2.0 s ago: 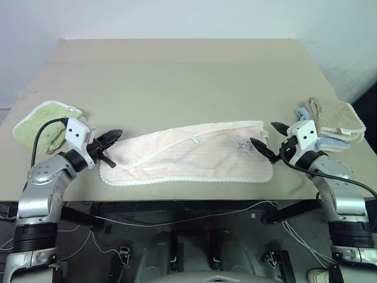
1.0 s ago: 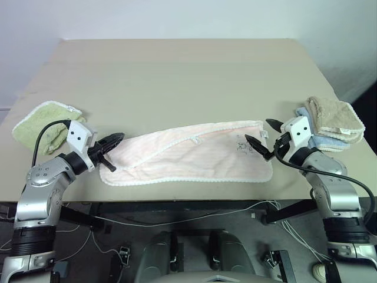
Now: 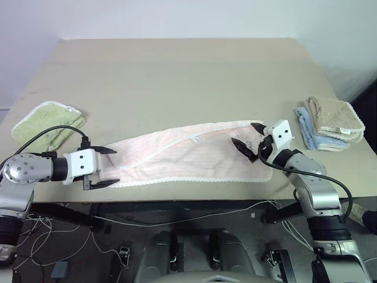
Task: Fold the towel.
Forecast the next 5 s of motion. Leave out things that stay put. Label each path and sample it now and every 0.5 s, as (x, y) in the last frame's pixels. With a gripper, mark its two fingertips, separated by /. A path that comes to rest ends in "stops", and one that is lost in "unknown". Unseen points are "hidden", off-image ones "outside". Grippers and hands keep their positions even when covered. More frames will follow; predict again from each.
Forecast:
left gripper: (117, 152)/(120, 180) (124, 149)/(127, 175) (123, 143)/(129, 169) (121, 149)/(119, 163) (123, 154)/(120, 164) (125, 154)/(121, 167) (129, 156)/(125, 171) (130, 155)/(129, 166) (127, 154)/(128, 159) (123, 157)/(125, 162) (124, 159)/(125, 163)
right gripper: (250, 123)/(231, 138) (253, 126)/(233, 140) (254, 125)/(234, 139) (254, 126)/(234, 140) (253, 125)/(233, 139) (252, 125)/(232, 139) (251, 125)/(231, 139) (251, 124)/(232, 139) (256, 117)/(238, 135) (261, 108)/(247, 129) (252, 116)/(250, 122)

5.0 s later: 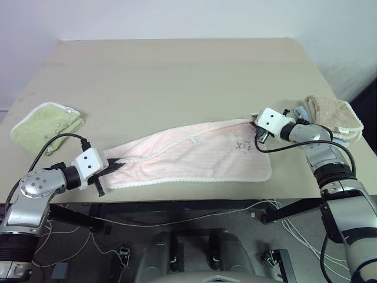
pink towel: (191, 155) (191, 154) (188, 58) (181, 136) (181, 139) (181, 142) stops
left gripper: (124, 159)/(125, 163) (123, 140)/(124, 143) (92, 32)/(94, 35) (92, 147)/(92, 150) (98, 146)/(98, 148) (104, 144)/(104, 146) (109, 145)/(113, 148) (114, 137)/(124, 146) (119, 129)/(135, 144) (135, 133)/(150, 151) (137, 139)/(152, 157)
right gripper: (252, 116)/(250, 122) (254, 113)/(254, 117) (297, 24)/(296, 29) (283, 134)/(282, 139) (271, 126)/(269, 130) (258, 118)/(257, 122) (256, 112)/(251, 125) (253, 126)/(251, 134) (251, 139)/(252, 144) (243, 131)/(251, 147) (247, 134)/(250, 141)

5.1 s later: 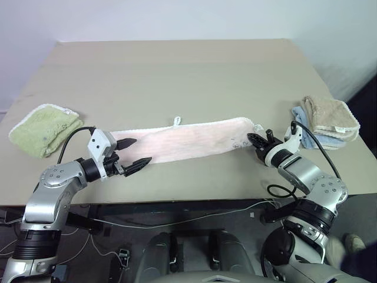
pink towel: (178, 142) (194, 140) (193, 140) (188, 141) (188, 141) (188, 141) (189, 142) (189, 142) (185, 141) (157, 135) (159, 131)
left gripper: (137, 140)/(152, 158) (139, 139)/(154, 158) (141, 141)/(156, 159) (143, 146)/(158, 163) (139, 150)/(154, 157) (136, 152)/(150, 152) (138, 147)/(144, 150) (138, 145)/(139, 150) (128, 150)/(129, 153) (98, 130)/(100, 133) (140, 117)/(141, 120)
right gripper: (247, 134)/(250, 140) (264, 126)/(266, 130) (235, 123)/(236, 126) (209, 140)/(201, 146) (211, 128)/(207, 132) (213, 117)/(212, 119) (218, 106)/(216, 108) (221, 98)/(220, 100) (223, 101)/(222, 104) (224, 103)/(222, 106) (229, 103)/(228, 106)

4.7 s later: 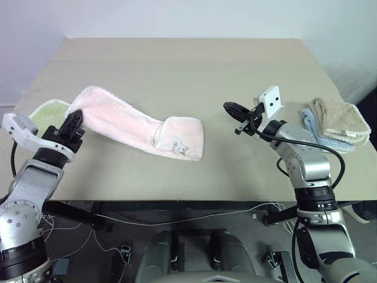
pink towel: (140, 128) (171, 133) (176, 137) (176, 137) (176, 138) (174, 139) (173, 140) (178, 140) (185, 142) (157, 129) (78, 98)
left gripper: (80, 110)/(81, 113) (181, 123)/(181, 125) (191, 138)/(200, 145) (158, 116)/(177, 126) (170, 128)/(171, 130) (150, 117)/(151, 119) (147, 124)/(147, 128) (163, 135)/(160, 140) (174, 144)/(172, 148) (145, 133)/(144, 136) (68, 94)/(69, 97)
right gripper: (224, 103)/(223, 106) (232, 104)/(231, 107) (235, 104)/(234, 106) (221, 109)/(220, 111) (188, 130)/(187, 133) (195, 126)/(194, 128) (206, 121)/(205, 124) (213, 118)/(212, 121) (216, 117)/(215, 120) stops

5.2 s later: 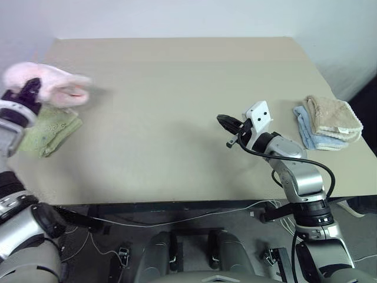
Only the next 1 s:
pink towel: (47, 85) (41, 117) (39, 116)
left gripper: (38, 78)/(39, 82) (41, 130)/(43, 134) (50, 131)/(51, 136)

